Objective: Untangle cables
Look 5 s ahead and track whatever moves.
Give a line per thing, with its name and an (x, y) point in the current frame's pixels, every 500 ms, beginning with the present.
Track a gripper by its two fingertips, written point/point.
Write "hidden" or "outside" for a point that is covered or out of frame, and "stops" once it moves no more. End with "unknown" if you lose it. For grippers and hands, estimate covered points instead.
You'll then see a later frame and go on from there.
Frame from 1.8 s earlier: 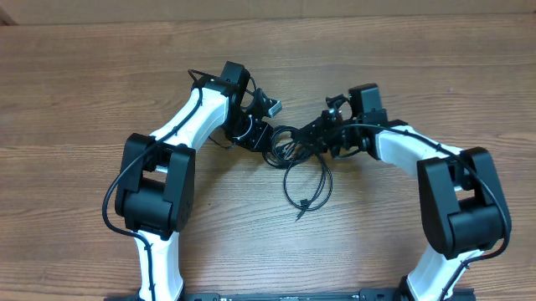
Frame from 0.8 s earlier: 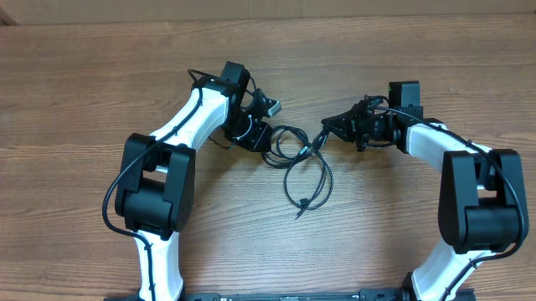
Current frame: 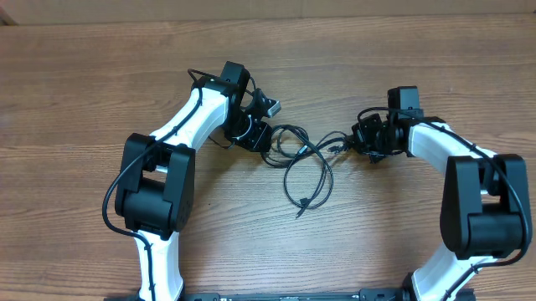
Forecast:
robot's left gripper: (268, 149)/(268, 149) (267, 148)/(269, 149) (262, 146)/(281, 154) (271, 132)/(293, 142) (282, 142)/(289, 145) (285, 144)/(286, 144) (281, 143)/(281, 143) (280, 142)/(280, 142) stops
robot's right gripper: (349, 143)/(349, 143) (355, 154)/(357, 157) (345, 156)/(346, 156) (333, 162)/(333, 162) (326, 167)/(328, 168) (323, 172)/(325, 172) (332, 174)/(337, 176) (320, 164)/(337, 171) (312, 146)/(342, 153) (311, 139)/(340, 144) (310, 139)/(340, 144)

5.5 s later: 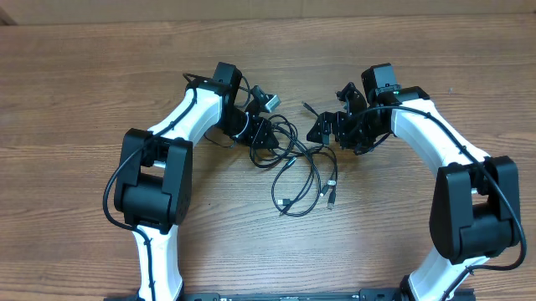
tangled black cables: (295, 160) (296, 161) (296, 161) (296, 161) (296, 161) (296, 161) (294, 160) (286, 156) (278, 153) stops
robot's left gripper: (277, 145)/(277, 145) (279, 146)/(279, 146) (279, 146)/(279, 146) (279, 146)/(279, 146) (279, 146)/(279, 146) (279, 145)/(280, 145) (279, 145)/(279, 145) (271, 143)/(271, 143) (260, 138)/(260, 138) stops
robot's right gripper: (311, 139)/(340, 144) (310, 139)/(340, 144) (310, 139)/(340, 144) (310, 139)/(340, 144) (311, 139)/(340, 144) (310, 135)/(339, 139) (309, 142)/(339, 151) (307, 168)/(334, 178) (280, 167)/(302, 173) (293, 169)/(318, 176) (295, 154)/(321, 157)

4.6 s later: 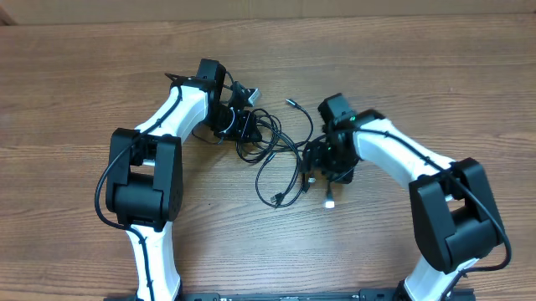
tangled black cables: (281, 153) (281, 153) (281, 153) (281, 153) (281, 153) (286, 155) (288, 156) (292, 154) (294, 153) stops
robot's left gripper: (260, 138)/(260, 138) (260, 138)/(261, 138) (260, 138)/(261, 138) (260, 138)/(261, 138) (260, 138)/(261, 138) (275, 140)/(275, 140) (260, 141)/(280, 144) (241, 134)/(265, 134) (235, 133)/(256, 131) (248, 135)/(258, 137) (261, 145)/(269, 148)
robot's right gripper: (304, 170)/(329, 177) (294, 152)/(317, 154) (288, 155)/(306, 155) (294, 157)/(309, 157) (294, 162)/(306, 163) (300, 160)/(301, 160) (311, 164)/(311, 164) (310, 153)/(310, 153) (316, 147)/(316, 147) stops

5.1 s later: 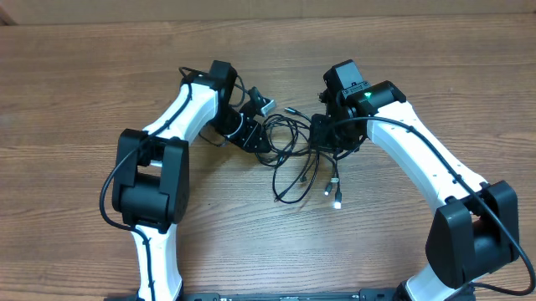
robot's left gripper: (263, 146)/(270, 150) (264, 148)/(264, 148) (266, 147)/(266, 148) (269, 147)/(269, 147) (272, 147)/(272, 147) (275, 155)/(275, 155) stops
robot's right gripper: (315, 147)/(315, 147) (314, 146)/(316, 146) (295, 141)/(318, 144) (279, 140)/(303, 140) (289, 151)/(312, 150) (283, 150)/(301, 148) (281, 150)/(295, 145) (282, 156)/(296, 149) (281, 155)/(295, 146) (281, 149)/(297, 138) (276, 160)/(289, 144)

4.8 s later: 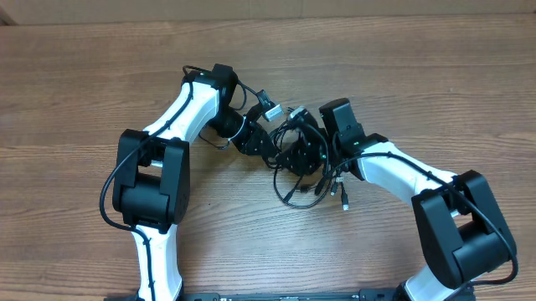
tangled black cables: (302, 159) (302, 159) (302, 159) (302, 157) (301, 160) (297, 157) (294, 155) (291, 145) (281, 120) (231, 140) (241, 142)
robot's left gripper: (276, 153)/(276, 154) (276, 153)/(276, 153) (276, 152)/(276, 152) (276, 151)/(276, 152) (274, 149)/(274, 150) (258, 138)/(258, 139) (257, 137)/(257, 137) (257, 122)/(257, 122) (202, 88)/(202, 88) (195, 115)/(196, 115) (231, 118)/(231, 118)
robot's right gripper: (279, 161)/(292, 148) (276, 159)/(289, 143) (275, 156)/(286, 142) (276, 149)/(283, 142) (278, 147)/(278, 147) (286, 141)/(286, 141) (313, 126)/(313, 126) (317, 126)/(317, 126) (350, 126)/(350, 126) (375, 141)/(375, 141) (356, 137)/(378, 151)

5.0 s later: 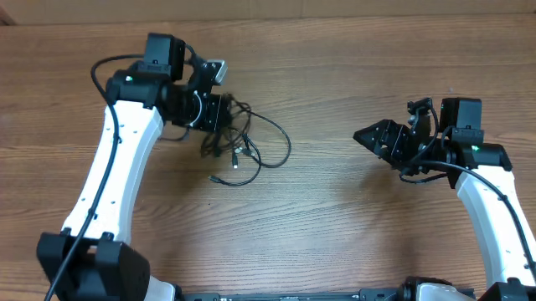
tangled black cables: (241, 142) (260, 132) (270, 126) (268, 127) (265, 128) (268, 130) (276, 127) (282, 125) (279, 126) (279, 138) (278, 147)
robot's left gripper: (231, 118)/(231, 118) (255, 83)/(255, 83) (257, 89)/(257, 89) (255, 94)/(255, 94) (258, 98)/(259, 98) (262, 101)/(262, 101) (262, 104)/(262, 105) (252, 99)/(252, 99) (229, 103)/(229, 103) (229, 112)/(230, 112) (214, 129)/(230, 127)
robot's right gripper: (356, 137)/(378, 151) (319, 123)/(336, 130) (286, 131)/(313, 139) (280, 138)/(307, 143) (279, 133)/(305, 137) (284, 129)/(309, 135) (292, 127)/(317, 133) (343, 139)/(371, 152) (351, 138)/(382, 156) (373, 144)/(405, 165) (378, 145)/(409, 167)

